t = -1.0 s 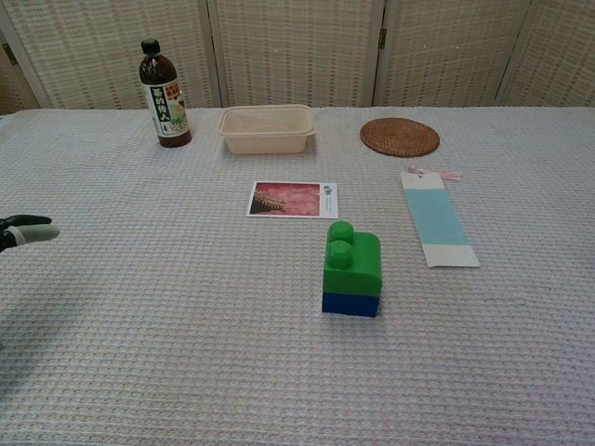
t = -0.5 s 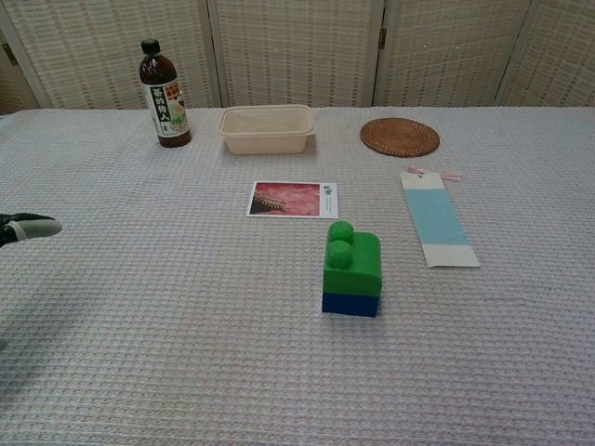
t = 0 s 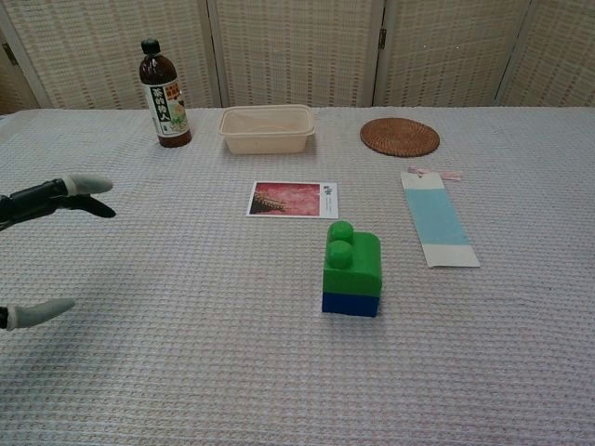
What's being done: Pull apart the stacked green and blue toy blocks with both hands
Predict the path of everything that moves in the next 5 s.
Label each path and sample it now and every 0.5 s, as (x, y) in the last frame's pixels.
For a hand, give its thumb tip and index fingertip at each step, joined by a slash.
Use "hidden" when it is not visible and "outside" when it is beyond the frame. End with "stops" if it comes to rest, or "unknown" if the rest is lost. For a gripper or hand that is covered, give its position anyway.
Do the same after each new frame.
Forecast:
green toy block: (352, 263) (352, 263) (352, 263) (352, 263) (352, 263) (352, 263) (353, 267) (343, 255) (329, 230) (292, 182) (274, 171)
blue toy block: (351, 284) (351, 284) (351, 284) (351, 284) (351, 284) (351, 284) (351, 287) (343, 276) (334, 257) (299, 211) (282, 200)
left robot hand: (74, 302)/(113, 185) (175, 267)/(193, 172) (245, 256)/(246, 171) (292, 272)/(288, 186) (327, 282)/(323, 198) (347, 279)/(343, 202) (355, 289)/(355, 225) (348, 277)/(348, 226) (334, 251)/(327, 194) (295, 199)/(286, 145) (278, 187)/(269, 136)
right robot hand: outside outside outside outside outside outside outside outside (593, 262)/(549, 162) (486, 261)/(431, 180) (384, 236)/(348, 169)

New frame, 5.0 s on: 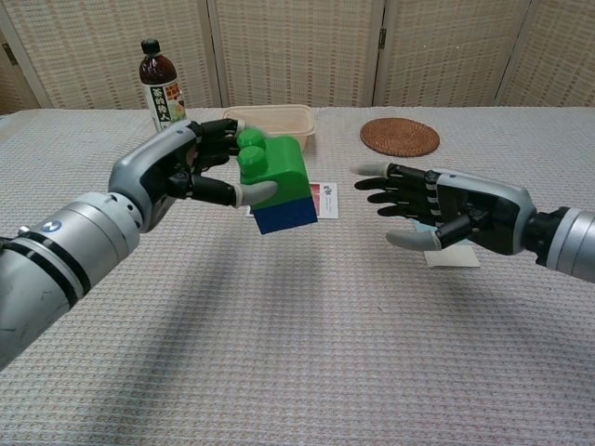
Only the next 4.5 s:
green toy block: (273, 171) (284, 176) (289, 181) (289, 181) (287, 172) (275, 147) (226, 170) (194, 226) (194, 257) (202, 271)
blue toy block: (282, 200) (291, 205) (296, 210) (295, 212) (297, 207) (314, 212) (402, 186) (473, 211) (495, 232) (440, 247)
left robot hand: (277, 187)/(269, 136) (286, 191)/(278, 140) (292, 196)/(284, 145) (292, 196)/(284, 146) (290, 189)/(283, 137) (278, 165)/(277, 115) (228, 189)/(229, 137) (193, 248)/(201, 195) (190, 279)/(203, 228) (190, 283)/(201, 210)
right robot hand: (387, 236)/(351, 169) (338, 230)/(313, 171) (313, 226)/(297, 178) (304, 230)/(297, 184) (306, 227)/(298, 181) (324, 236)/(312, 187) (416, 210)/(399, 157) (488, 232)/(461, 180) (513, 252)/(478, 202) (530, 247)/(479, 188)

